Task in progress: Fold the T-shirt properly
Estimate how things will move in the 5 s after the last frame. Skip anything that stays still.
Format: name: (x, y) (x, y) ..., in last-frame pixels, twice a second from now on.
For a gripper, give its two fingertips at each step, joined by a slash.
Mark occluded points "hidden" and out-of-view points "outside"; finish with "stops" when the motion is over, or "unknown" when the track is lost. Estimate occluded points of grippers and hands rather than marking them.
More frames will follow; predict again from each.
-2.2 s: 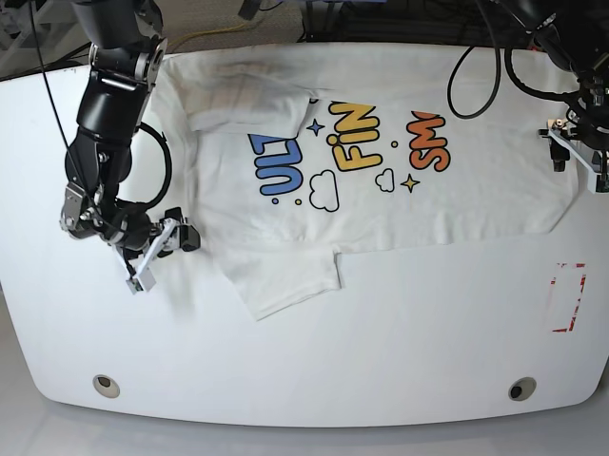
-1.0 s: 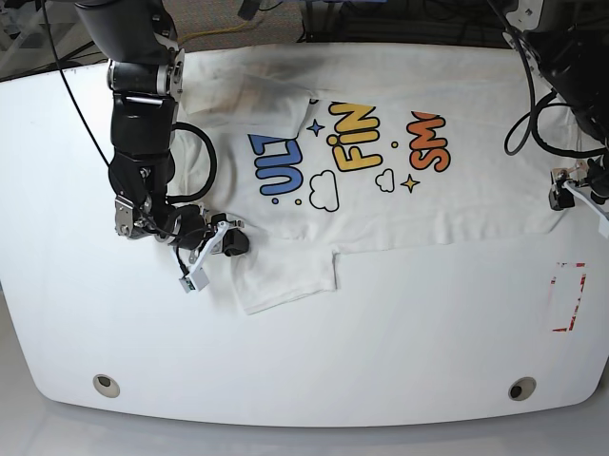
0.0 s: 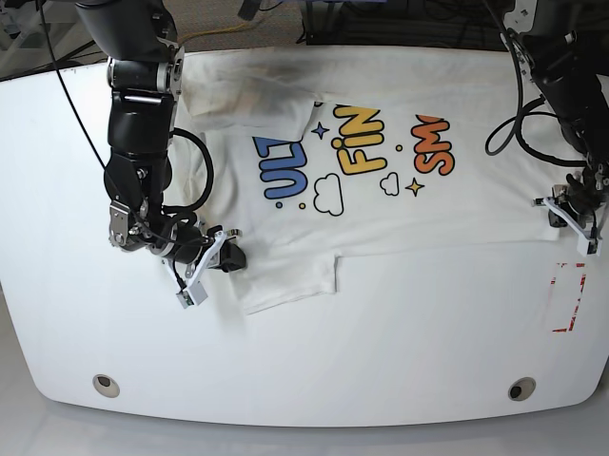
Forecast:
white printed T-shirt: (360, 164) (360, 177) (362, 151) (367, 129) (367, 122) (367, 128) (363, 163) (360, 174) stops
robot's left gripper: (556, 222)/(555, 222) (566, 242)/(564, 241) (563, 205)/(562, 205) (567, 168)/(566, 167) (572, 163)/(535, 149) (556, 159)/(525, 147) (545, 171)/(517, 162) (596, 176)/(562, 176) (576, 163)/(546, 171) (543, 177)/(538, 178) (534, 191)/(531, 190)
robot's right gripper: (238, 262)/(236, 263) (216, 276)/(214, 277) (199, 214)/(196, 215) (214, 139)/(212, 140) (229, 120)/(197, 140) (261, 116)/(232, 136) (233, 165)/(205, 178) (222, 175)/(193, 187) (226, 176)/(197, 188) (232, 177)/(203, 189) (242, 177)/(213, 189)

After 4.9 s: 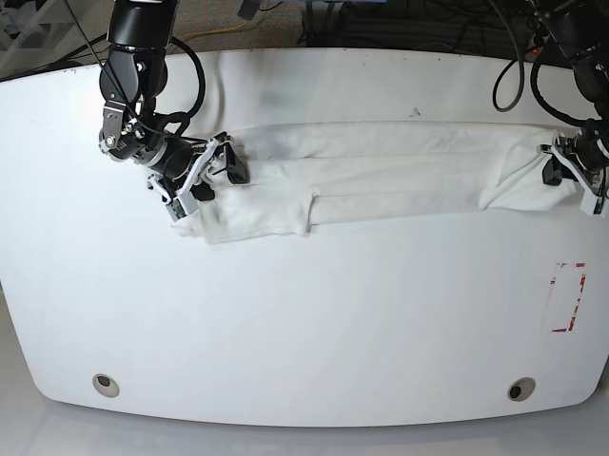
white printed T-shirt: (363, 177) (345, 179) (328, 181) (326, 181) (326, 177) (324, 177) (324, 177) (324, 178) (315, 182) (307, 185) (302, 189)
robot's left gripper: (550, 185)/(547, 185) (446, 209)/(443, 207) (427, 211)/(398, 193) (394, 238)/(362, 208) (458, 211)/(425, 186) (400, 184)/(381, 163) (479, 204)/(456, 189) (473, 169)/(452, 156) (430, 168)/(411, 151) (376, 155)/(358, 135) (366, 155)/(349, 137)
robot's right gripper: (240, 178)/(211, 189) (243, 177)/(214, 188) (243, 177)/(214, 189) (244, 177)/(215, 188) (228, 189)/(199, 199) (162, 207)/(140, 209) (157, 178)/(138, 173) (217, 186)/(200, 183) (183, 201)/(181, 201) (157, 215)/(154, 216) (269, 192)/(266, 195)

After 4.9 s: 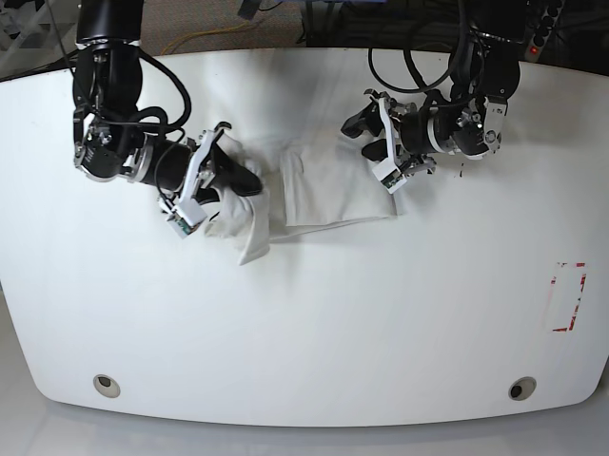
white printed T-shirt: (301, 188) (309, 192) (310, 188) (310, 188) (313, 186) (308, 186) (308, 186) (306, 186) (308, 186) (386, 179) (417, 177)
robot's left gripper: (366, 155)/(348, 137) (366, 156)/(349, 138) (372, 164)/(353, 147) (461, 224)/(436, 212) (449, 249)/(424, 232) (355, 220)/(335, 197) (413, 209)/(393, 190) (419, 214)/(397, 192) (400, 197)/(378, 176) (408, 203)/(385, 183) (448, 215)/(418, 207)
robot's right gripper: (250, 194)/(247, 197) (304, 206)/(298, 212) (345, 183)/(313, 213) (314, 168)/(287, 191) (355, 154)/(330, 181) (260, 220)/(232, 238) (249, 217)/(232, 227) (221, 257)/(204, 266) (227, 195)/(210, 206) (319, 130)/(305, 147) (333, 134)/(318, 152)

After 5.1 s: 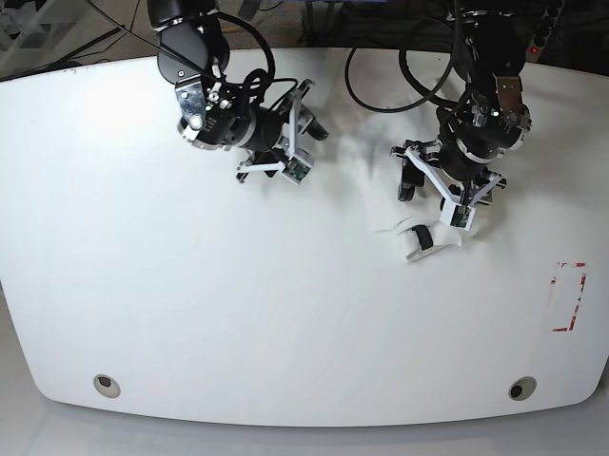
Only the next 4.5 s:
white printed T-shirt: (417, 177) (453, 183) (538, 191) (583, 181) (595, 179) stops
robot's left gripper: (445, 214)/(412, 206) (440, 184)/(398, 186) (562, 186)/(524, 176) outside/(590, 171) (606, 228)/(569, 208) (492, 230)/(447, 219) (446, 152)/(412, 140) (445, 61)/(409, 54) outside outside
robot's right gripper: (325, 140)/(310, 157) (312, 152)/(297, 170) (316, 154)/(301, 172) (315, 142)/(301, 161) (271, 184)/(253, 201) (236, 227)/(216, 239) (193, 179)/(173, 184) (187, 86)/(168, 89) outside outside

